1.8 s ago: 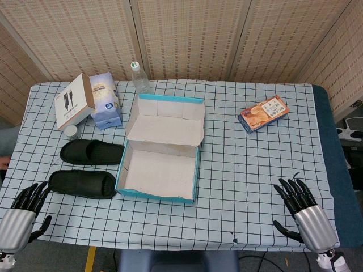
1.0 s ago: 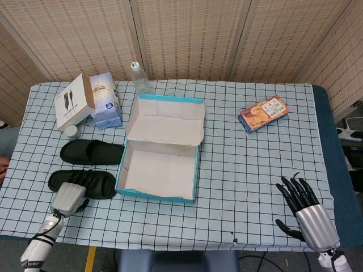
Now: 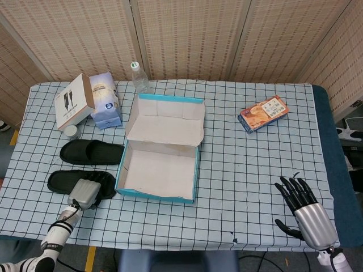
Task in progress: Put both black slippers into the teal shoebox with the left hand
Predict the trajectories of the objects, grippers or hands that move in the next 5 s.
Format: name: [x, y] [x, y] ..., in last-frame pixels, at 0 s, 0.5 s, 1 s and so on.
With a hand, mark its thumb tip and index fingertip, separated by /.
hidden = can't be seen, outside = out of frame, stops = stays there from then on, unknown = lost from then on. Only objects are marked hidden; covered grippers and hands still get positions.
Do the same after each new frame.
black slipper: [82, 184] [77, 186] [69, 199] [72, 191] [104, 171] [147, 161] [162, 159] [159, 160] [160, 161] stops
left robot hand: [100, 199]/[107, 176] [94, 202]/[99, 177] [83, 194]/[86, 173] [86, 185]/[90, 164] [125, 178]/[133, 160] [174, 183]/[181, 169] [188, 183]/[193, 170] [186, 182]/[190, 168] [194, 173]/[192, 161] [189, 168]/[190, 155] [169, 173]/[181, 156]
right robot hand: [276, 220]/[276, 184] [276, 222]/[275, 185] [273, 223]/[271, 186] [272, 223]/[269, 186] [272, 220]/[270, 184] [271, 220]/[268, 183] [272, 219]/[270, 181] [273, 217]/[271, 180] [272, 219]/[270, 182] [271, 221]/[267, 183] [270, 223]/[266, 185]

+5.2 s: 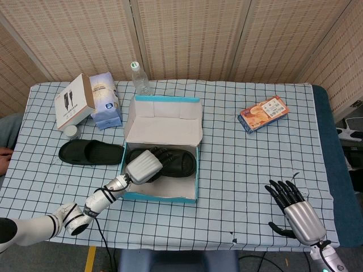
black slipper: [161, 162] [155, 170] stops
black slipper: [91, 152] [91, 152] [91, 152] [91, 152] [91, 152] [90, 153] [88, 153] [80, 158] [63, 159] [63, 152] [82, 150]
left robot hand: [161, 176]/[176, 158] [160, 179]/[179, 160] [157, 175]/[177, 153] [128, 153]/[141, 125] [90, 158]/[94, 131] [100, 167]/[106, 141] [97, 166]/[103, 143] [92, 167]/[97, 145] [83, 162]/[91, 142] [84, 156]/[91, 137] [97, 159]/[107, 143]
right robot hand: [269, 223]/[265, 186] [270, 223]/[266, 186] [271, 222]/[268, 185] [272, 222]/[270, 185] [273, 222]/[271, 184] [273, 222]/[271, 185] [275, 221]/[273, 184] [275, 221]/[275, 184] [273, 221]/[272, 184] [273, 221]/[271, 184] [271, 221]/[269, 185]

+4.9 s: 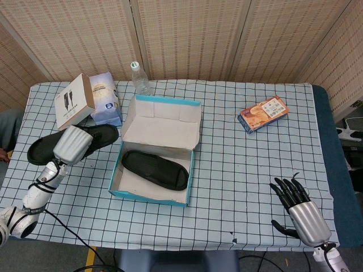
black slipper: [73, 144] [119, 171] [137, 182] [135, 183] [140, 186] [144, 188] [141, 187] stops
left robot hand: [90, 152]/[98, 135] [128, 188]/[142, 173] [142, 196]/[157, 184] [142, 194]/[157, 183] [145, 194]/[161, 183] [148, 194]/[164, 182] [147, 191]/[163, 180] [146, 192]/[162, 180] [148, 193]/[165, 180] [157, 184]/[172, 157] [136, 192]/[151, 175]

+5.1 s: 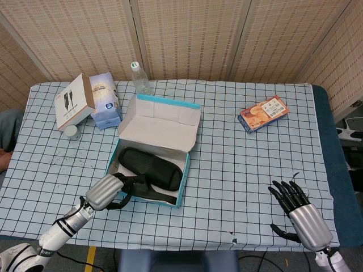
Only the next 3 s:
black slipper: [140, 189] [140, 190] [139, 191] [137, 194] [136, 196] [138, 193] [138, 193]
teal shoebox: [152, 151] [152, 151] [152, 151] [150, 156] [148, 163] [151, 154] [151, 154]
left robot hand: [130, 194]/[145, 181] [127, 197]/[141, 186] [125, 194]/[139, 182] [123, 199]/[134, 182] [126, 201]/[139, 179] [116, 194]/[128, 175] [53, 208]/[53, 180]

